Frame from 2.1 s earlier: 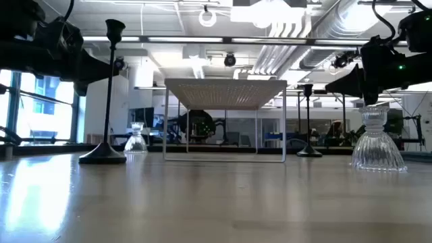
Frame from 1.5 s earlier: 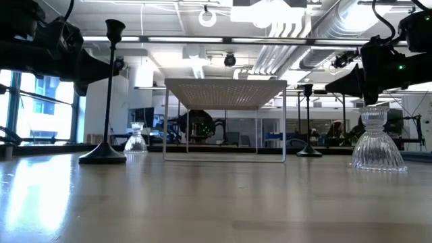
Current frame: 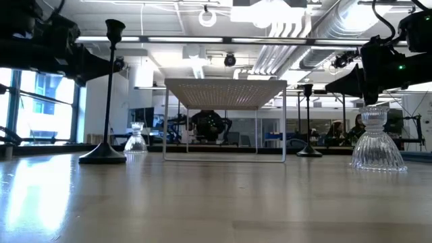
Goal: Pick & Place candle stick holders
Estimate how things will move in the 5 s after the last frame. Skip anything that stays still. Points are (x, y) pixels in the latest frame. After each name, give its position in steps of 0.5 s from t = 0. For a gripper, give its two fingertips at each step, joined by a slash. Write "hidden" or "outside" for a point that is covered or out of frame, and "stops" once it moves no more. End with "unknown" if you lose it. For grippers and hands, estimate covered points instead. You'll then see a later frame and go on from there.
ribbed clear glass candle holder: (377, 138) (377, 138) (377, 138) (377, 138) (377, 138) (377, 138) (377, 138) (377, 138) (377, 138) (364, 115) (346, 85)
robot's right gripper: (326, 89)/(326, 89) (326, 89)/(326, 89) (327, 88)/(327, 88) (325, 69)/(325, 69) (325, 49)/(325, 49) (323, 65)/(323, 65) (366, 85)/(368, 90) (373, 110)/(376, 111) (371, 126)/(373, 125) (372, 125)/(373, 125) (338, 57)/(338, 70)

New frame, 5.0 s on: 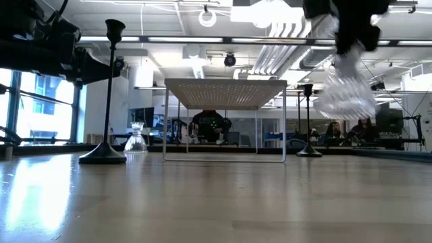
ribbed clear glass candle holder: (346, 85) (237, 20) (209, 55) (225, 70) (217, 74) stops
robot's left gripper: (119, 75)/(119, 75) (119, 75)/(119, 75) (119, 75)/(119, 75) (119, 75)/(119, 75) (119, 76)/(119, 76) (118, 76)/(118, 76) (117, 37)/(117, 37) (171, 30)/(171, 30) (208, 43)/(211, 38) (216, 57)/(222, 51) (221, 65)/(226, 61)
robot's right gripper: (338, 57)/(338, 70) outside/(246, 10) (210, 36)/(213, 44) (221, 57)/(223, 61) (212, 53)/(214, 56) (226, 22)/(227, 23) (242, 36)/(242, 36) (268, 43)/(268, 43) (274, 36)/(274, 37) stops

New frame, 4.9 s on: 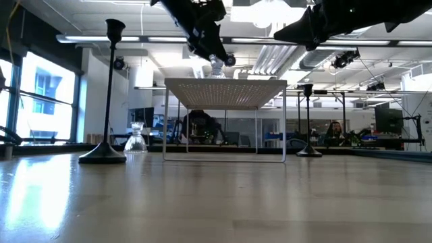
ribbed clear glass candle holder: (217, 74) (218, 74) (212, 77) (204, 83) (203, 85) (203, 84) (202, 80) (199, 68) hidden hidden hidden
robot's left gripper: (220, 65)/(226, 62) (222, 64)/(224, 62) (215, 69)/(219, 68) (204, 76)/(208, 75) (204, 81)/(208, 80) (204, 81)/(210, 80) (201, 76)/(208, 75) (192, 53)/(195, 51) (222, 31)/(222, 30) outside outside
robot's right gripper: (274, 37)/(274, 37) (274, 37)/(274, 37) (274, 37)/(274, 37) (274, 37)/(274, 37) (274, 38)/(274, 38) (274, 38)/(274, 38) (274, 38)/(274, 38) (274, 38)/(274, 38) (268, 43)/(268, 43) (268, 34)/(268, 34) (303, 45)/(303, 45)

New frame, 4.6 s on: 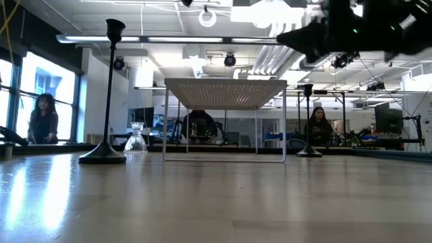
robot's right gripper: (278, 38)/(278, 38) (303, 43)/(303, 43) (303, 41)/(303, 41) (302, 45)/(302, 45) stops

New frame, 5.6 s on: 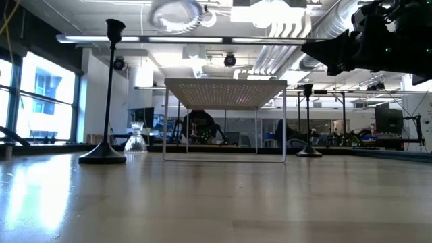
ribbed clear glass candle holder: (175, 12) (194, 46) (199, 69) (200, 75) (201, 77) stops
robot's left gripper: outside (192, 39)/(195, 32) (195, 65)/(199, 60) (197, 69)/(201, 65) (199, 72)/(202, 68) (200, 74)/(203, 70) (196, 75)/(199, 72) (199, 74)/(203, 70) (200, 73)/(204, 69) (200, 74)/(205, 68) (193, 58)/(198, 52)

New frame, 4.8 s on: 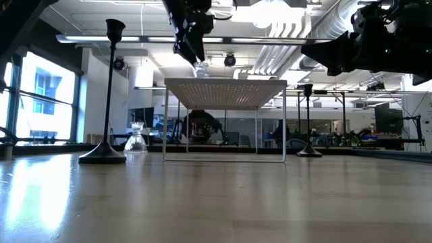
ribbed clear glass candle holder: (136, 138) (136, 138) (136, 138) (136, 138) (136, 138) (136, 138) (136, 138) (136, 138) (136, 138) (135, 138) (134, 117)
robot's left gripper: (197, 68)/(202, 62) (182, 44)/(185, 40) (176, 45)/(176, 45) (172, 40)/(172, 40) (144, 80)/(145, 80) (142, 107)/(149, 107) (133, 109)/(144, 109) (133, 120)/(143, 120) (131, 126)/(142, 126) (134, 127)/(141, 127) (134, 107)/(140, 106)
robot's right gripper: (302, 49)/(302, 49) (302, 49)/(302, 49) (302, 53)/(302, 53) (301, 59)/(301, 59) stops

